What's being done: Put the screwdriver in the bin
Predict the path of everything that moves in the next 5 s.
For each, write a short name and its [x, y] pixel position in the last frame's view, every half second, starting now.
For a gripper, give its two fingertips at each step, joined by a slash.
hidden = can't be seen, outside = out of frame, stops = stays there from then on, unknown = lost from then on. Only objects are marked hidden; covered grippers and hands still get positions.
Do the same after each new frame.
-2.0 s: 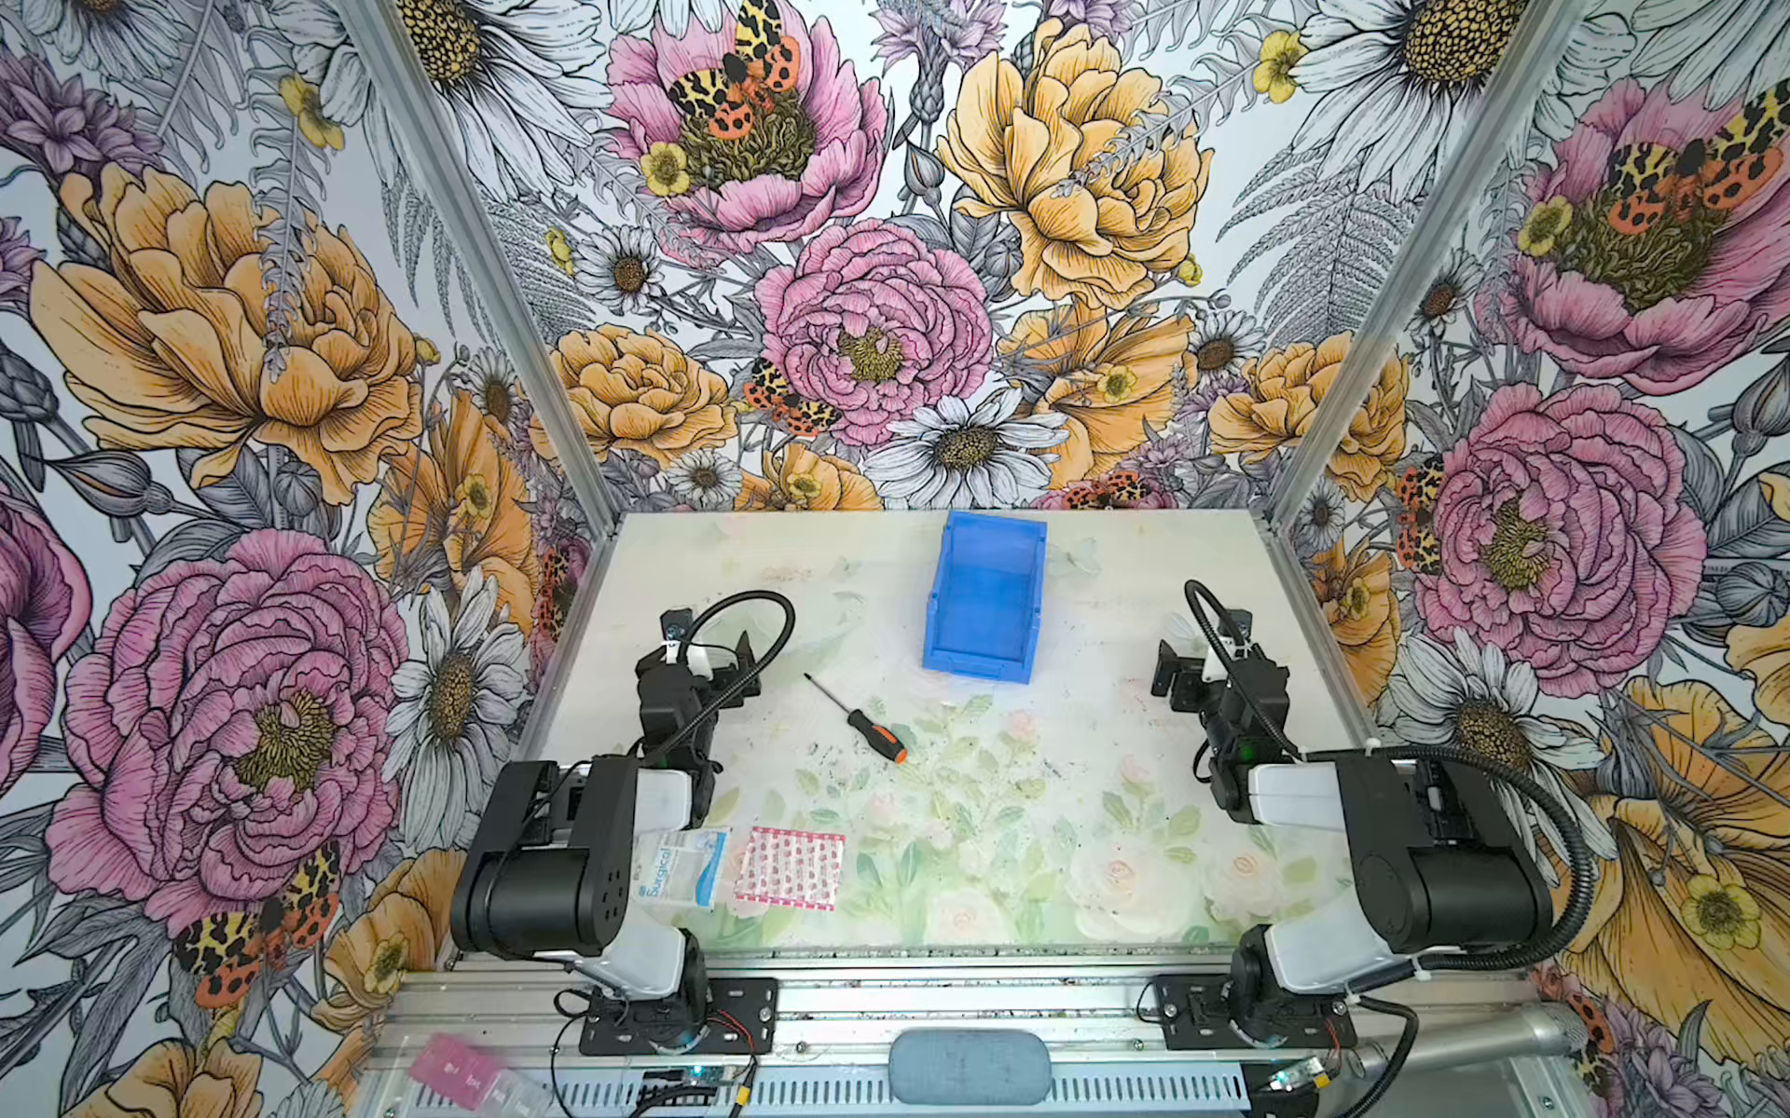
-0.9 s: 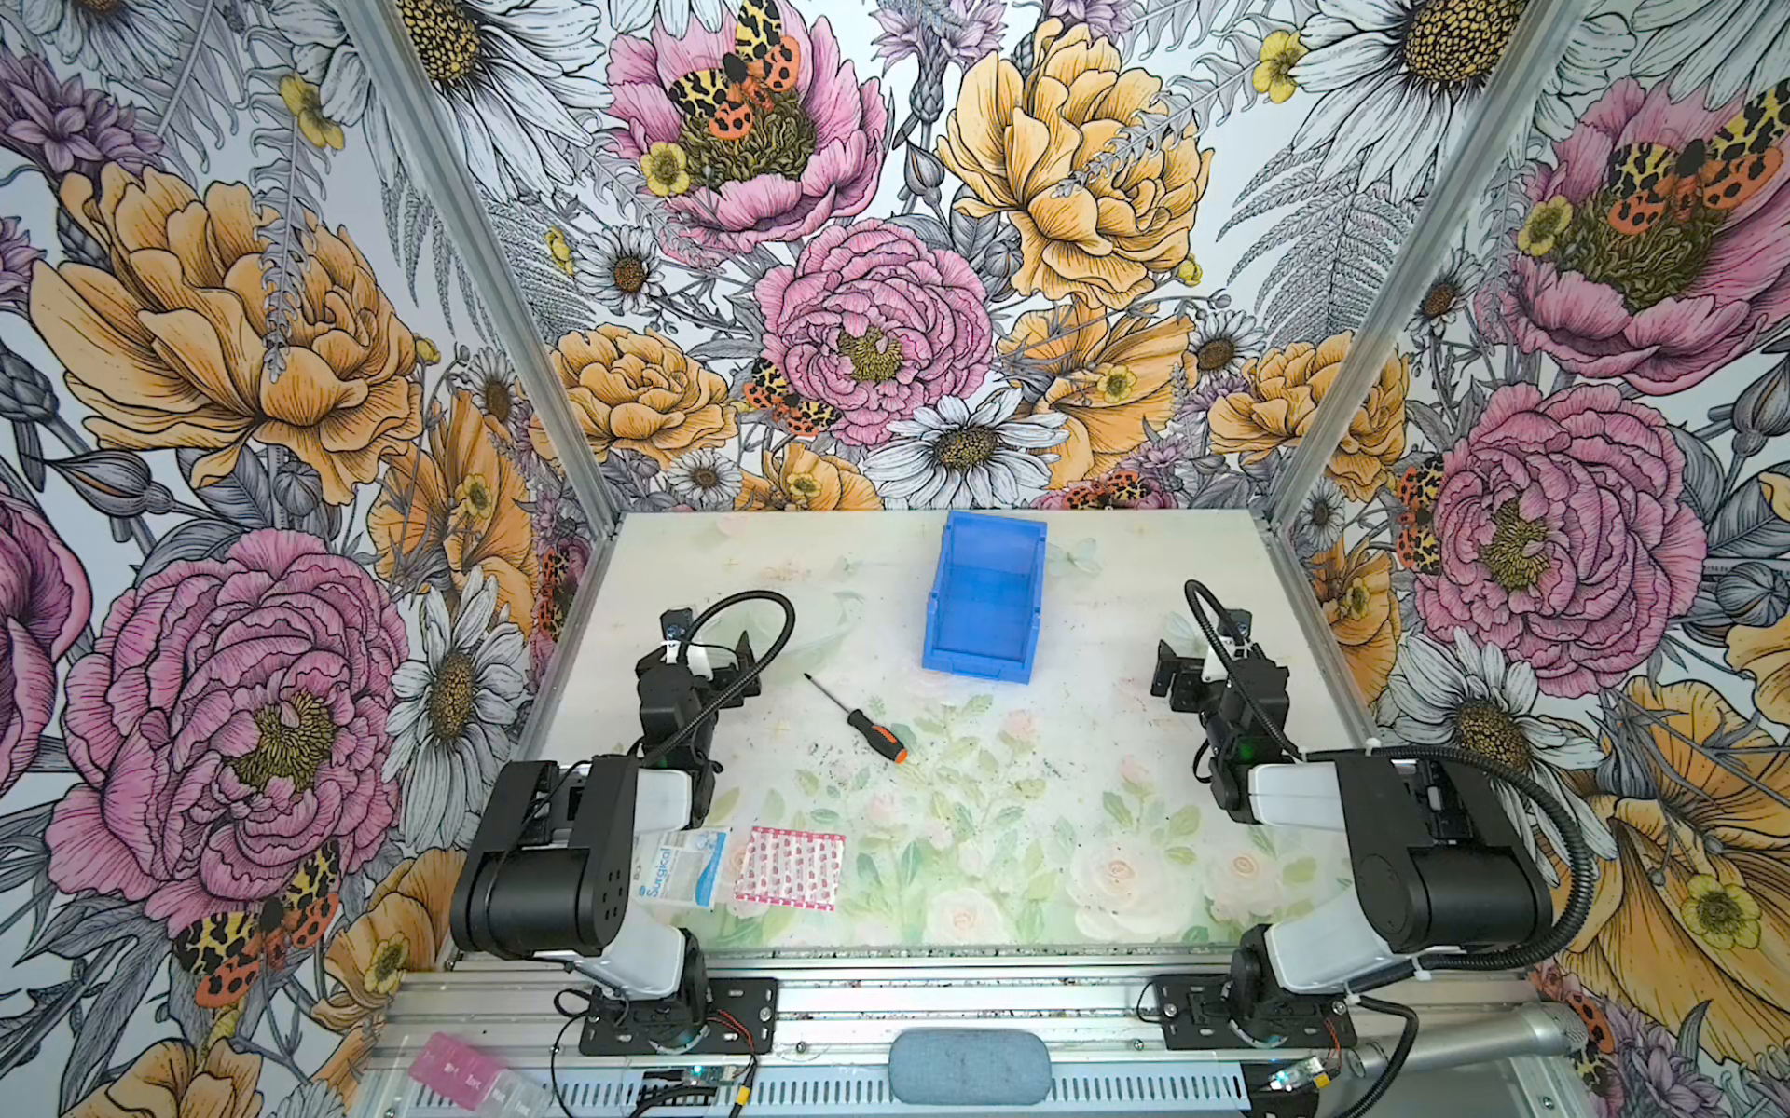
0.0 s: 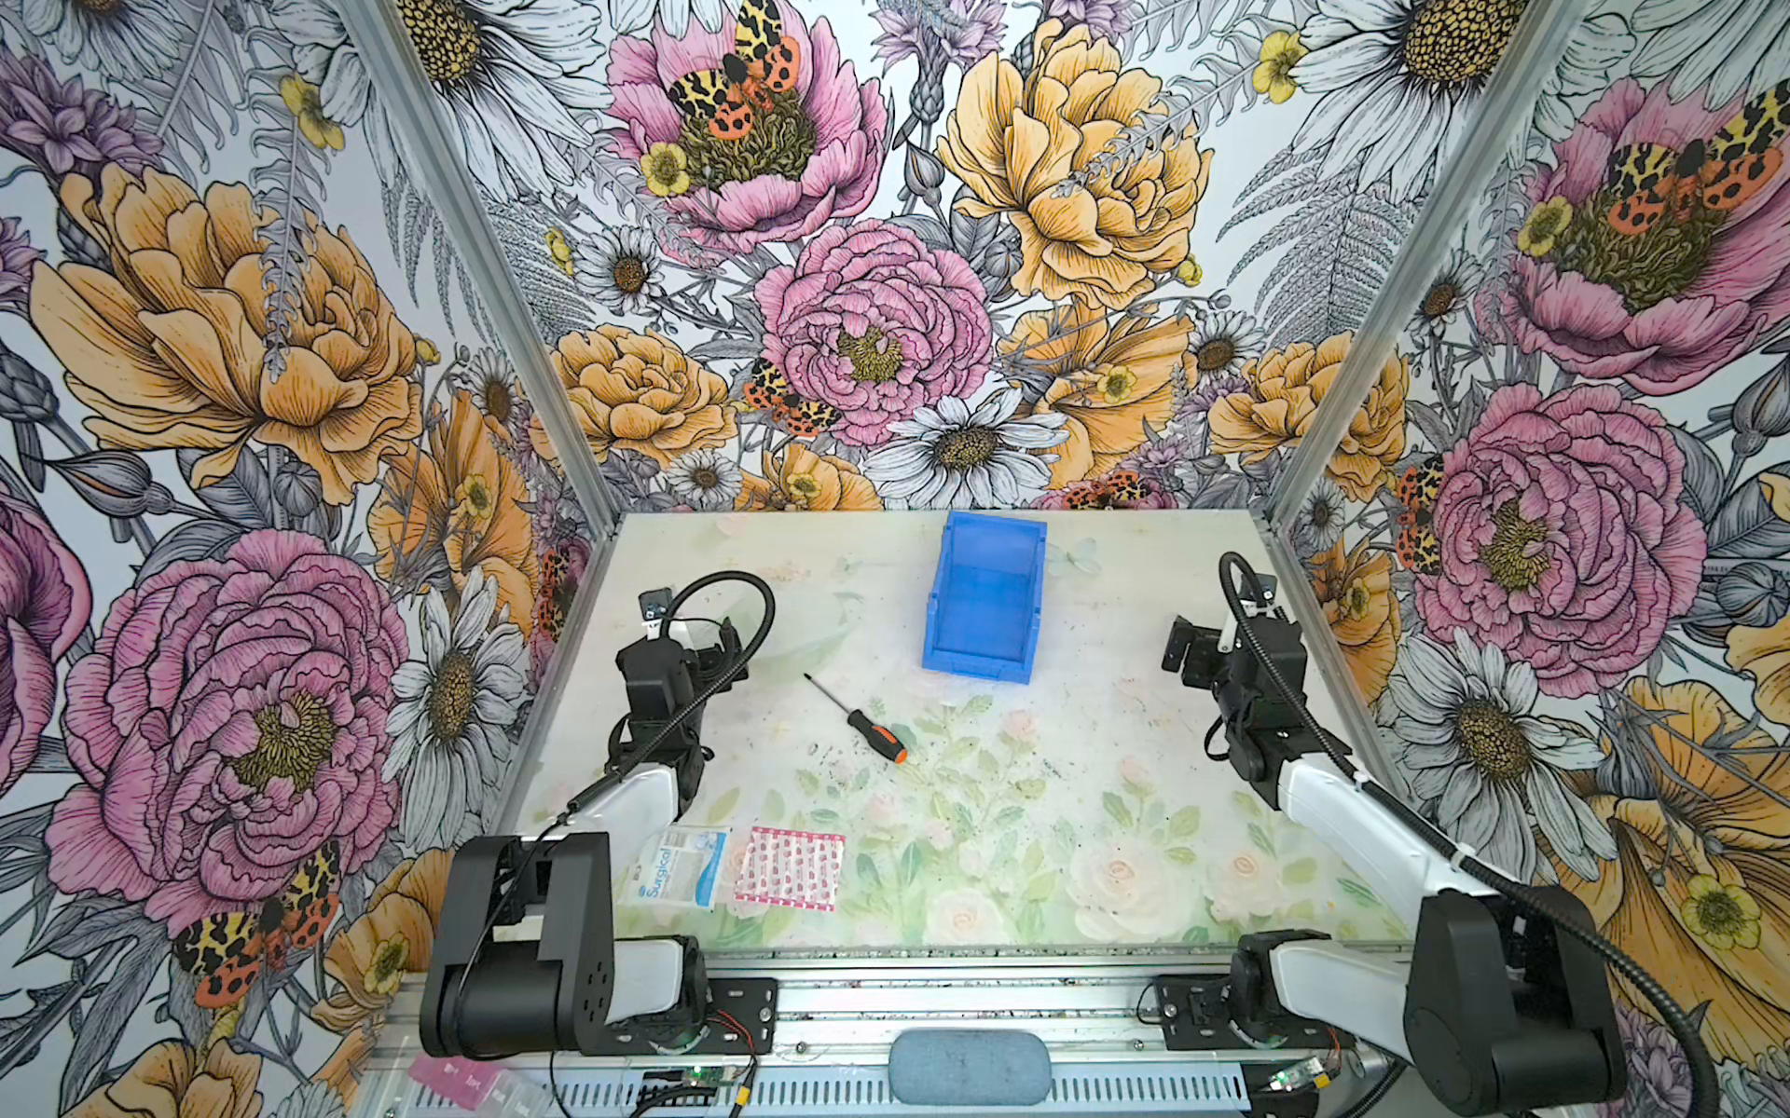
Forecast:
black and orange screwdriver: [862, 721] [862, 721] [862, 721] [862, 721] [862, 721] [862, 722] [864, 725] [867, 723] [907, 642] [963, 598] [980, 607]
left gripper: [680, 634]/[730, 626] [699, 651]/[747, 646] [758, 676]/[803, 668] [822, 704]/[868, 688] [833, 731]/[895, 706] [845, 749]/[901, 726] [855, 747]/[891, 732] [861, 740]/[886, 729] [899, 660]/[926, 652] [955, 618]/[980, 614] [972, 627]/[997, 624]
right gripper: [1175, 623]/[1220, 632] [1177, 648]/[1220, 657] [1133, 673]/[1170, 677] [1087, 693]/[1119, 697] [1069, 692]/[1098, 698] [1062, 687]/[1093, 692] [1059, 683]/[1089, 689] [1057, 676]/[1088, 684] [1054, 667]/[1087, 675] stops

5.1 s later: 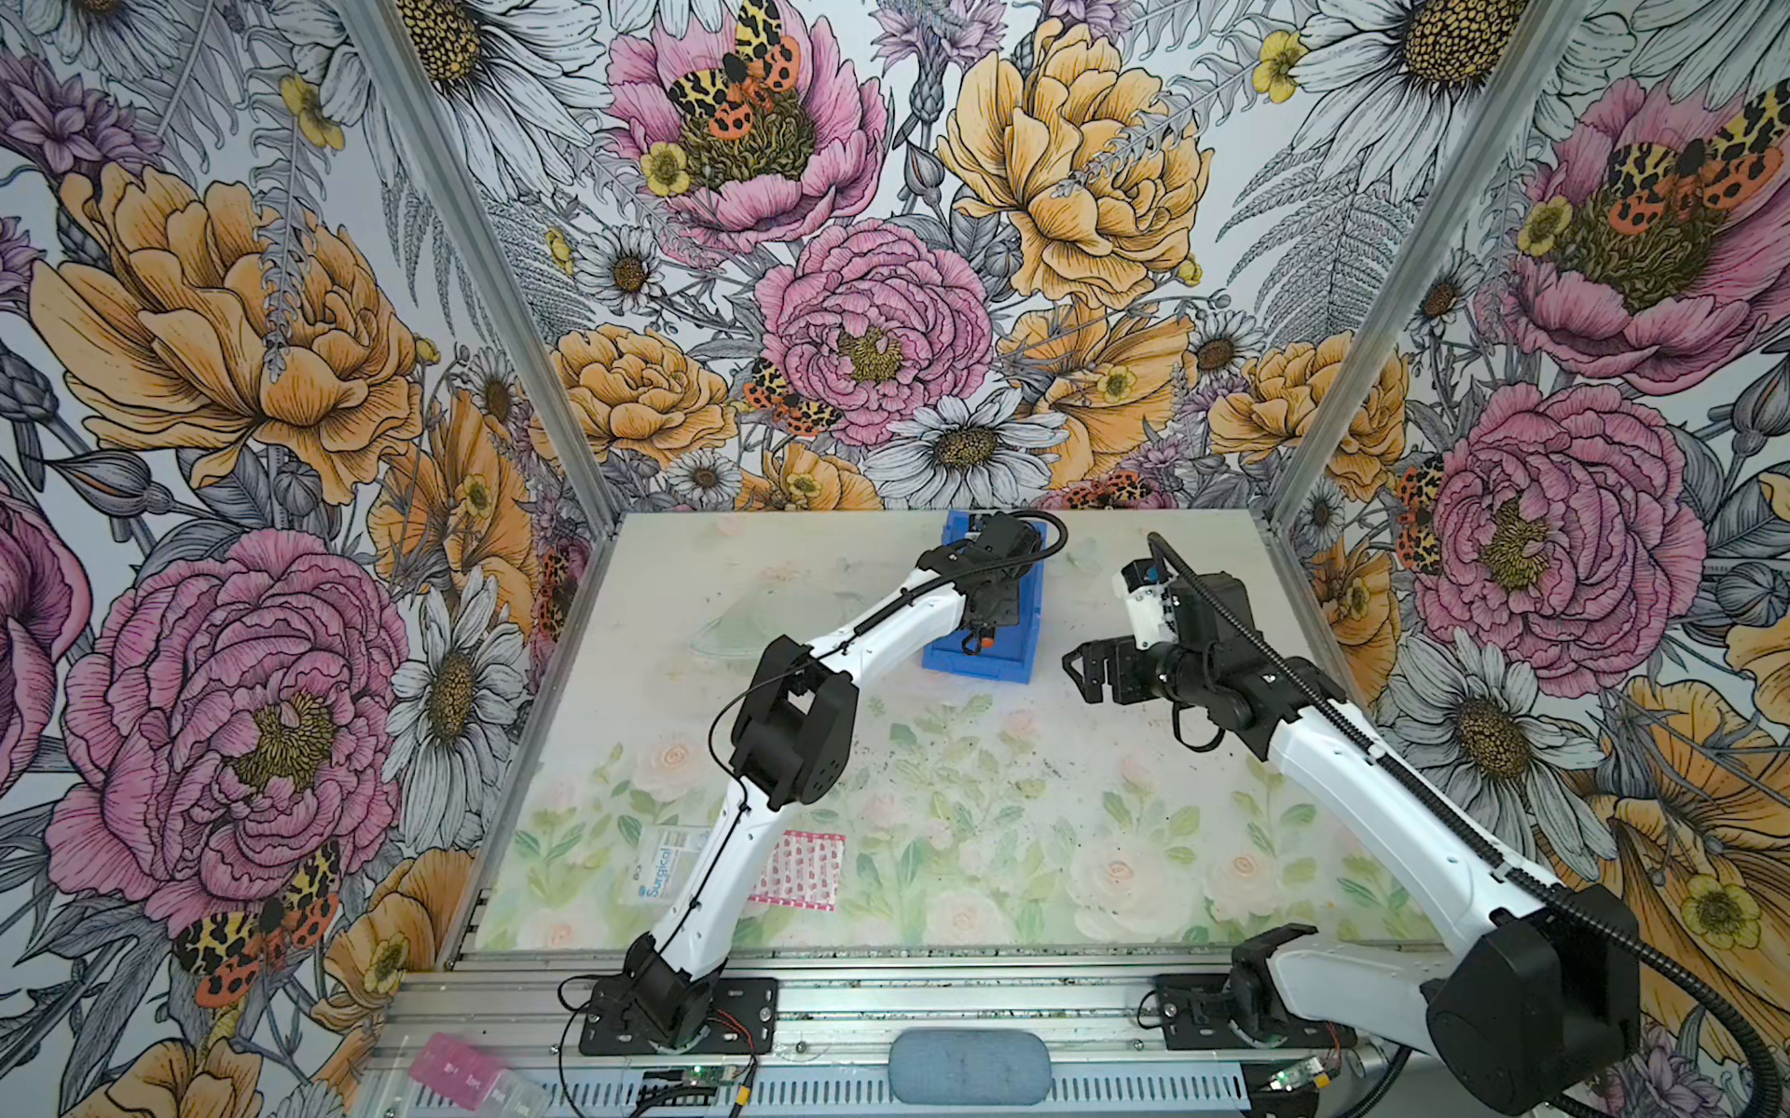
left gripper: [973, 629]/[998, 626] [979, 637]/[1004, 634] [979, 637]/[1007, 634] [973, 637]/[1012, 634] [965, 620]/[1010, 620] [878, 660]/[926, 660] [702, 679]/[758, 679] [680, 713]/[733, 707] [709, 650]/[756, 642] stops
right gripper: [1063, 662]/[1096, 668] [1063, 662]/[1096, 668] [1063, 662]/[1096, 668] [1063, 662]/[1096, 668] [1071, 660]/[1105, 668] [1102, 643]/[1136, 648] [1144, 674]/[1183, 679] [1180, 727]/[1228, 732] [1154, 653]/[1202, 659] [1162, 642]/[1209, 648] [1152, 654]/[1200, 660]

